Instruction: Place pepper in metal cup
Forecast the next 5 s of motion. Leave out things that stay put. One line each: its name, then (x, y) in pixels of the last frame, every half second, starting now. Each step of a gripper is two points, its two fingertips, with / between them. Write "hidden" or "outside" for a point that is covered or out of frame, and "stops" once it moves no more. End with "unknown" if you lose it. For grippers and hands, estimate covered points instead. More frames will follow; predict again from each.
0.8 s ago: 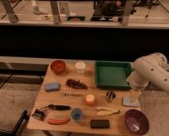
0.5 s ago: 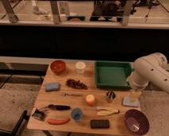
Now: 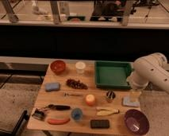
robot's right gripper: (132, 100)/(127, 80) (132, 100)/(127, 80) (132, 100)/(127, 80) (130, 101)/(125, 82) (123, 104)/(117, 84) (119, 106)/(112, 87) (112, 109)/(104, 89) (104, 116)/(96, 95) (97, 117)/(89, 97) (94, 119)/(86, 98) (90, 120)/(83, 99)

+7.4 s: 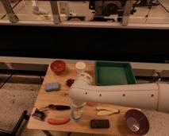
robot's right gripper: (77, 118)/(71, 99) (74, 120)/(67, 100) (67, 126)/(61, 104) (64, 128)/(56, 107) (63, 132)/(55, 111) (61, 133)/(52, 113) (59, 132)/(52, 112) (57, 131)/(51, 111) (56, 131)/(50, 112) (56, 129)/(51, 114) (56, 129)/(52, 115)

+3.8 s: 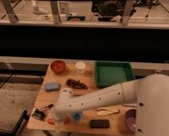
red chili pepper: (58, 121) (58, 121) (58, 121) (58, 122) (57, 122) (58, 122) (59, 118) (61, 111) (64, 105) (72, 101) (82, 99)
robot's right gripper: (56, 131)/(50, 111) (55, 129)/(51, 113) (56, 129)/(52, 115) (55, 129)/(51, 115) (55, 127)/(52, 118) (55, 122)/(55, 121) (56, 117)/(56, 116) (57, 112)/(57, 111) (62, 104)/(61, 103) (73, 99)/(73, 98) (83, 98)/(83, 96)

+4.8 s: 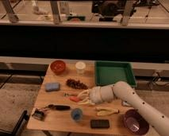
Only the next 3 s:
red chili pepper: (79, 100) (88, 98) (92, 95) (98, 95) (100, 93) (102, 92) (104, 92)
robot's right gripper: (79, 98)/(79, 97) (87, 97)/(87, 95) (92, 94)/(92, 93) (98, 94)/(98, 93) (99, 91)/(100, 90) (104, 90)/(104, 89) (104, 91)/(105, 90)

